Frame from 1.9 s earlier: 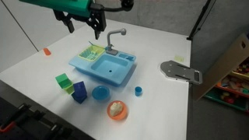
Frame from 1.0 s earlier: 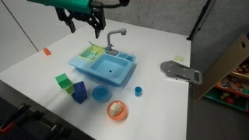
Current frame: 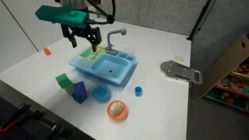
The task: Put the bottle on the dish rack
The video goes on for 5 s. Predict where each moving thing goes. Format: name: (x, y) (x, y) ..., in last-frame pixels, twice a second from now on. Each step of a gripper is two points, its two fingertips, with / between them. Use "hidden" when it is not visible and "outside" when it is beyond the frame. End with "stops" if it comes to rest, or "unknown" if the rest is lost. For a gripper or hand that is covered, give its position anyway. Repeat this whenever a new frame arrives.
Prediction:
gripper: (94, 52)/(76, 48) (90, 65)/(73, 61) (86, 74)/(72, 68) (86, 75)/(72, 68) (83, 84)/(70, 76) (82, 91)/(70, 82) (82, 94)/(71, 85) (91, 94)/(80, 85) (106, 94)/(96, 83) (113, 106)/(104, 91) (115, 117)/(107, 100)

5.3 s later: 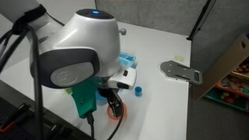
small cream bottle: (116, 109) (116, 109) (116, 109) (116, 109) (113, 101) (109, 86) (105, 71) (102, 65) (102, 65) (103, 62) (99, 55)
gripper: (116, 115)/(107, 98) (118, 114)/(108, 98) (118, 118)/(109, 102) (117, 114)/(112, 106) (114, 103)/(110, 99) (109, 87)/(105, 83) (105, 70)/(101, 67) (103, 65)/(99, 63) (103, 65)/(99, 63) (104, 62)/(100, 60) (100, 55)/(97, 53)

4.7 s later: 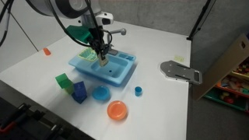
small cream bottle: (103, 60) (97, 53) (91, 51) (91, 53) (91, 55) (91, 55) stops
gripper: (104, 60)/(100, 58) (98, 53)/(94, 52) (92, 50)/(89, 48) (92, 53)/(88, 52) (92, 55)/(89, 54) (92, 56)/(89, 55) (94, 56)/(87, 53) (97, 50)/(87, 46) (100, 43)/(90, 39) (104, 35)/(93, 32) (103, 21)/(89, 18)

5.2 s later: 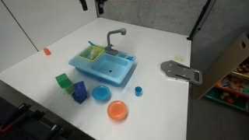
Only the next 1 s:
gripper: (101, 14)/(86, 11) outside outside

